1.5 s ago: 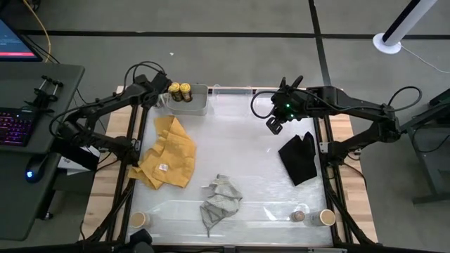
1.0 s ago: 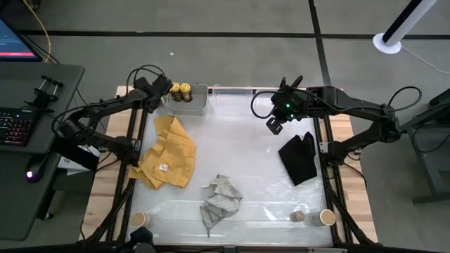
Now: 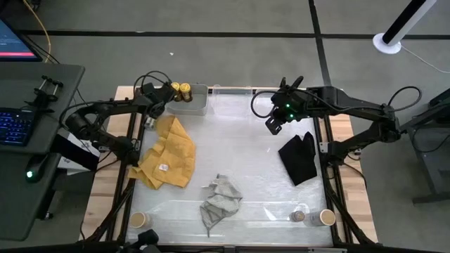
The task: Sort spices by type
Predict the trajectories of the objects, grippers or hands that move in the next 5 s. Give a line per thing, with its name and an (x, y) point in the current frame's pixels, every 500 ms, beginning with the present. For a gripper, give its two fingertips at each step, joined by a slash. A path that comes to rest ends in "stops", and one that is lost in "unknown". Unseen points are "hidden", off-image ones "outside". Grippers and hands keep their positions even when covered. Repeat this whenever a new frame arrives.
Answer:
spice jar with tan lid: hidden hidden hidden hidden (164, 105) (163, 101) (182, 106) (222, 121) (230, 120) stops
robot's left gripper: (145, 95)/(157, 90) (150, 100)/(162, 99) (144, 113)/(157, 116) (149, 119)/(161, 122) (150, 122)/(160, 126) (151, 117)/(160, 121) (183, 108)/(189, 117) (221, 115)/(222, 127) (227, 115)/(228, 127) (228, 114)/(228, 127) (224, 106)/(226, 122)
robot's right gripper: (270, 115)/(270, 115) (269, 114)/(269, 114) (268, 114)/(268, 114) (266, 113)/(266, 113) (266, 113)/(266, 113) (261, 109)/(261, 109) (244, 103)/(246, 99) (229, 127)/(231, 108) (230, 131)/(232, 112) (228, 129)/(230, 112) (232, 125)/(235, 111)

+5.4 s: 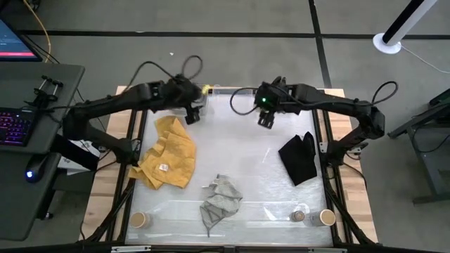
robot's left gripper: (197, 92)/(203, 106) (188, 100)/(195, 111) (188, 101)/(196, 112) (187, 102)/(195, 112) (185, 104)/(193, 115) (186, 101)/(194, 112) (192, 99)/(199, 111) stops
robot's right gripper: (262, 111)/(267, 99) (285, 92)/(295, 89) (283, 97)/(293, 96) (280, 95)/(293, 93) (285, 92)/(299, 86) (278, 129)/(289, 120) (317, 198)/(329, 187) (322, 220)/(331, 206) (322, 228)/(330, 212) (327, 233)/(333, 216) (329, 230)/(333, 217)

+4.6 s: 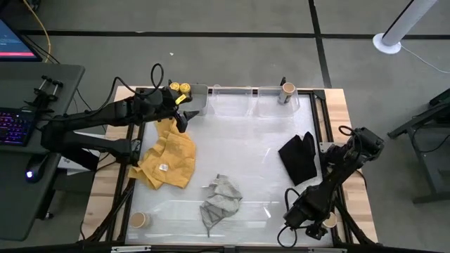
spice jar with tan lid: (323, 220) hidden hidden (295, 103) (292, 103) stops
robot's right gripper: (327, 233)/(333, 216) (331, 227)/(335, 213) (283, 162)/(290, 153) (288, 104)/(300, 102) (287, 109)/(297, 106) (286, 108)/(299, 105) (288, 105)/(301, 102) (293, 147)/(303, 140) (299, 209)/(309, 199) (295, 225)/(302, 212) (296, 223)/(303, 211)

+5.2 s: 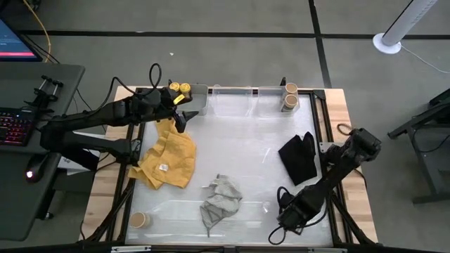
robot's left gripper: (191, 100)/(198, 112) (191, 100)/(198, 111) (194, 111)/(198, 122) (192, 112)/(197, 122) (192, 112)/(197, 122) (187, 126)/(191, 137) (170, 168)/(173, 182) (166, 168)/(172, 177) (165, 156)/(170, 164) (146, 198)/(150, 212) (135, 208)/(138, 225)
robot's right gripper: (301, 219)/(304, 211) (250, 147)/(254, 140) (238, 95)/(244, 90) (240, 104)/(246, 101) (235, 102)/(246, 100) (238, 91)/(248, 85) (251, 80)/(261, 71) (257, 105)/(264, 94) (268, 149)/(276, 140) (266, 157)/(274, 149) (266, 155)/(273, 147)

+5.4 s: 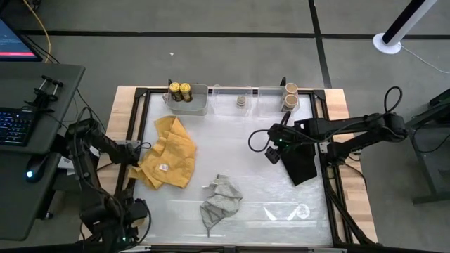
spice jar with tan lid: (141, 220) (141, 220) (141, 220) (141, 220) (141, 220) (141, 220) (139, 219) (139, 219) hidden (214, 148) (232, 142)
robot's left gripper: (135, 212)/(137, 228) (136, 209)/(139, 225) (131, 213)/(133, 229) (136, 205)/(137, 225) (136, 207)/(139, 228) (137, 211)/(140, 222) (137, 219)/(137, 219) (141, 215)/(141, 215) (167, 190)/(167, 190) (201, 163)/(201, 163) (231, 134)/(231, 134)

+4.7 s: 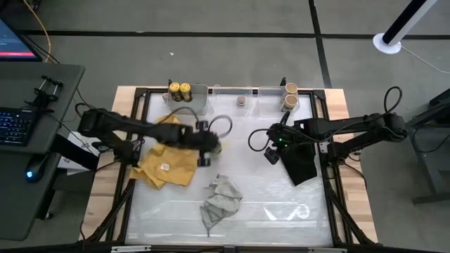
spice jar with tan lid: (214, 148) (244, 137) (250, 136) (257, 135) (262, 134) (262, 134) (262, 134) (262, 134) (262, 134) hidden hidden
robot's left gripper: (214, 146)/(214, 146) (245, 132)/(245, 132) (265, 116)/(265, 116) (226, 97)/(226, 97) (209, 94)/(209, 94) (198, 98)/(198, 98) (194, 98)/(194, 98) (193, 102)/(193, 102) (200, 134)/(200, 134) (202, 137)/(202, 137) (202, 123)/(202, 123)
robot's right gripper: (264, 155)/(271, 147) (265, 152)/(272, 144) (270, 136)/(277, 127) (258, 139)/(264, 128) (259, 139)/(265, 124) (260, 136)/(270, 123) (259, 138)/(265, 123) (258, 140)/(263, 125) (258, 140)/(263, 126) (262, 133)/(266, 122) (274, 95)/(284, 88)

